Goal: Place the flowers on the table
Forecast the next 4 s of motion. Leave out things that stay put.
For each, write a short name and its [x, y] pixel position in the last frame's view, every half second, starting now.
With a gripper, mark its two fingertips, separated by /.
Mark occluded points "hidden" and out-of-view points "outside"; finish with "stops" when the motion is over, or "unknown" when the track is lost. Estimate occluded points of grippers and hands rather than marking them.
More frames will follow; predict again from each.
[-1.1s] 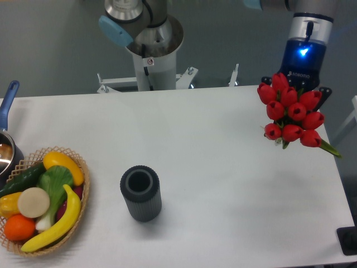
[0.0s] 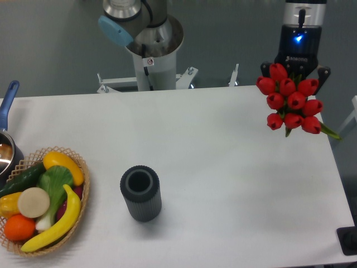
red tulip bouquet: [292, 100] [268, 116] [242, 139] [227, 155] [223, 166] [219, 172] [215, 172] [212, 170] [212, 170]
gripper: [297, 111]/[278, 109] [276, 118]/[259, 115] [255, 134]/[241, 128] [238, 152]/[226, 145] [233, 163]/[221, 155] [231, 169]/[217, 160] [238, 171]/[214, 155] [258, 158]/[228, 144] [281, 113]/[251, 97]

